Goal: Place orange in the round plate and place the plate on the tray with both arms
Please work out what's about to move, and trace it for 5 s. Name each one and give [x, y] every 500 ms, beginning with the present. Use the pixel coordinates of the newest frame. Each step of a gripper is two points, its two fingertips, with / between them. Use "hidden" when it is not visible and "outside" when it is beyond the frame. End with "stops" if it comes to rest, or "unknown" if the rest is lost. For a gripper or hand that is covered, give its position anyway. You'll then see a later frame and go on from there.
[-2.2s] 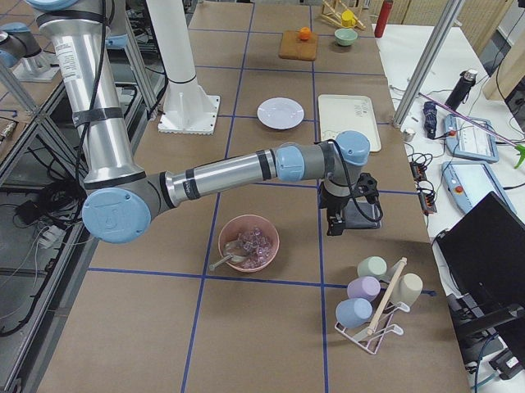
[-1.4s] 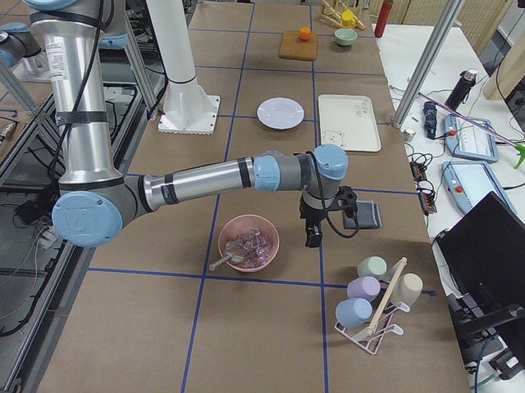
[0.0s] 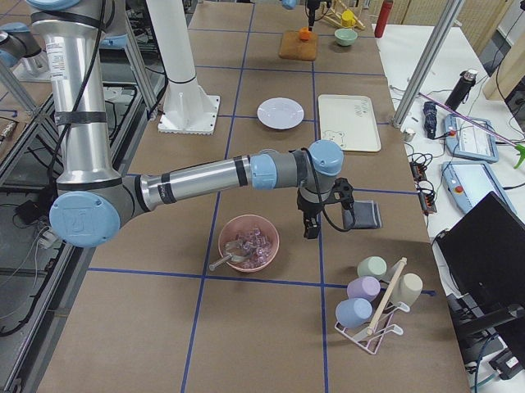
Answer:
robot's left gripper: [309, 25]/[309, 33] [309, 29]/[308, 38] [309, 30]/[308, 38] [308, 30]/[308, 39] [306, 32]/[307, 39] [306, 34]/[307, 39] [310, 43]/[313, 47] [306, 66]/[312, 70] [293, 92]/[299, 98] [279, 106]/[284, 112] [279, 110]/[284, 117]
robot's right gripper: [301, 210]/[307, 236] [301, 209]/[307, 234] [301, 209]/[307, 235] [301, 209]/[307, 234] [301, 209]/[307, 234] [303, 206]/[308, 231] [307, 186]/[311, 210] [310, 154]/[309, 175] [297, 124]/[294, 142] [283, 117]/[281, 135] [279, 116]/[277, 133]

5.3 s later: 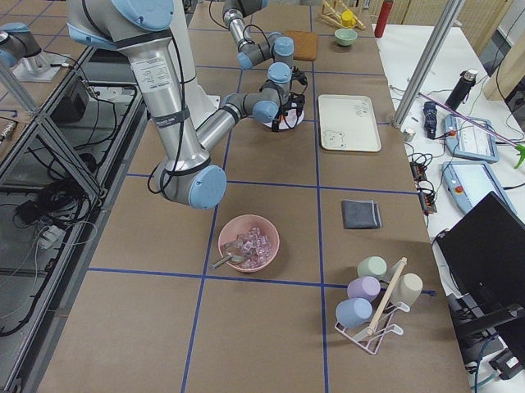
orange: [281, 115] [281, 115] [281, 115] [281, 115] [281, 115] [281, 115] [282, 114] [283, 111] [293, 107] [306, 101] [330, 106]
white round plate: [281, 113] [281, 113] [281, 113] [281, 113] [281, 113] [281, 113] [281, 113] [283, 110] [290, 106] [300, 101] [323, 105]
robot's left gripper: [279, 111]/[284, 117] [283, 105]/[290, 114] [293, 88]/[301, 95] [301, 77]/[310, 82] [303, 75]/[312, 80] [303, 74]/[312, 80] [303, 75]/[312, 80] [303, 74]/[312, 79] [304, 72]/[313, 77] [304, 67]/[314, 72] [300, 63]/[309, 67]
robot's right gripper: [279, 115]/[276, 132] [280, 110]/[274, 128] [280, 110]/[272, 127] [281, 116]/[273, 132] [276, 118]/[268, 134] [279, 115]/[272, 131] [280, 116]/[273, 131] [279, 116]/[275, 125] [280, 111]/[280, 112] [298, 108]/[297, 109] [327, 104]/[327, 105]

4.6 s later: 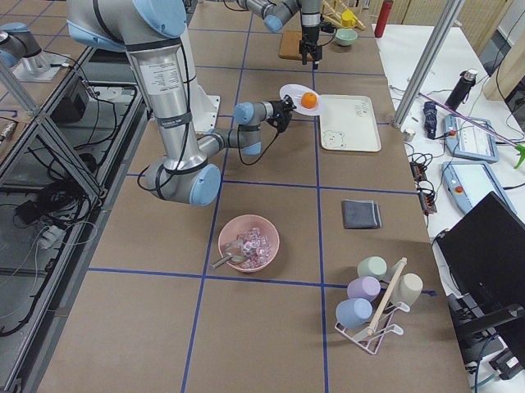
orange: [309, 100] [336, 107] [354, 113] stops
white round plate: [302, 100] [329, 106] [347, 111] stops
robot's left gripper: [304, 66]/[313, 71] [299, 62]/[308, 66] [297, 60]/[306, 64] [297, 60]/[306, 64] [299, 59]/[307, 63] [304, 47]/[309, 52] [310, 23]/[309, 30] [308, 8]/[304, 16] [304, 1]/[299, 8] [298, 3]/[295, 9] [297, 2]/[294, 8]
robot's right gripper: [304, 108]/[304, 109] [331, 105]/[331, 105] [337, 115]/[336, 116] [332, 110]/[325, 118] [320, 102]/[308, 117] [327, 106]/[316, 125] [336, 139]/[334, 161] [328, 187]/[335, 210] [321, 212]/[330, 237] [309, 226]/[317, 252] [307, 227]/[315, 253]

